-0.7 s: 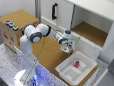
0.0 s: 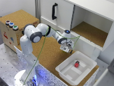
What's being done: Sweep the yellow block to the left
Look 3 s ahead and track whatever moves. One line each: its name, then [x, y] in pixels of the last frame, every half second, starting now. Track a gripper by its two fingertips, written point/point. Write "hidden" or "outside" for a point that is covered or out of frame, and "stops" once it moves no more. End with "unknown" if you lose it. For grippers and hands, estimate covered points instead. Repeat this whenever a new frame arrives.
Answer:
yellow block: [64, 51] [63, 51] [62, 49] [60, 48] [58, 47] [56, 47] [55, 46]
gripper: [67, 49]/[67, 49] [66, 49]/[66, 49] [64, 48]/[64, 48] [62, 47]/[62, 47] [60, 46]/[60, 46] [58, 46]/[58, 46] [57, 45]/[57, 45]

